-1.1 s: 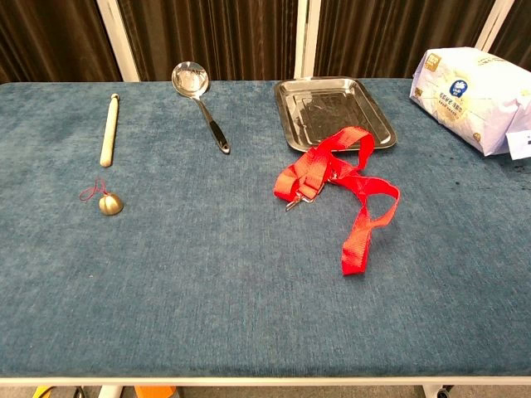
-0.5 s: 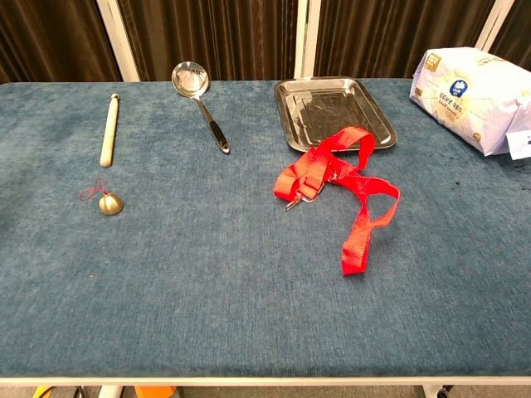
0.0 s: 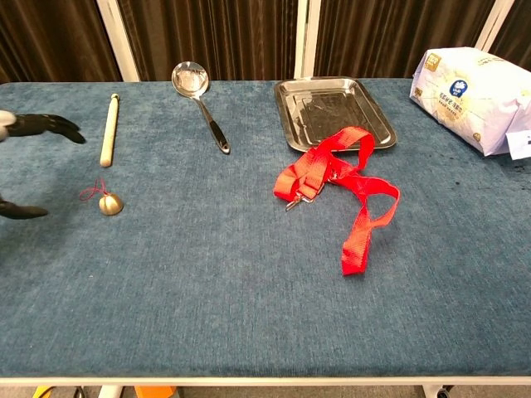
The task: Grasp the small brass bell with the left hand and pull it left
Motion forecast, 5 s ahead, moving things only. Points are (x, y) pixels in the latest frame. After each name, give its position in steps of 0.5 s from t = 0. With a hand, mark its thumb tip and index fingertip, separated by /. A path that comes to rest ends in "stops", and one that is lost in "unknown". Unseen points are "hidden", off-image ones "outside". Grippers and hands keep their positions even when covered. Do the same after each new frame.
small brass bell with red string: (110, 204) (110, 204) (110, 204) (110, 204) (110, 204) (110, 204) (111, 204) (110, 196) (89, 168) (61, 149) (61, 162)
left robot hand: (46, 212)/(84, 142) (84, 217)/(110, 174) (100, 212)/(119, 183) (103, 207)/(114, 188) (105, 201)/(109, 191) (106, 198)/(107, 192) (107, 197)/(106, 192) (104, 188)/(103, 184) (80, 159)/(78, 155) (52, 139)/(49, 135) (52, 153)/(48, 149)

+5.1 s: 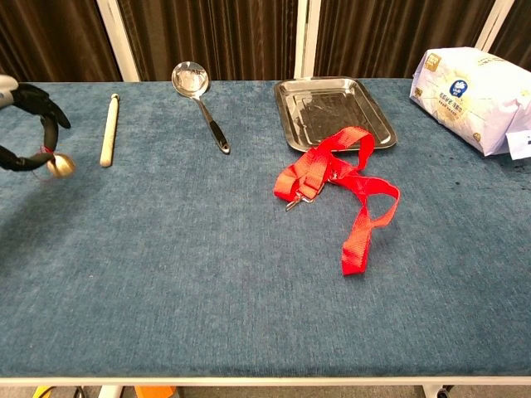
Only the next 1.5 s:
small brass bell with red string: (61, 165) (71, 191) (74, 199) (75, 201)
left robot hand: (52, 156)/(48, 152) (65, 185)/(61, 181) (68, 193)/(77, 180) (23, 164)/(44, 93)

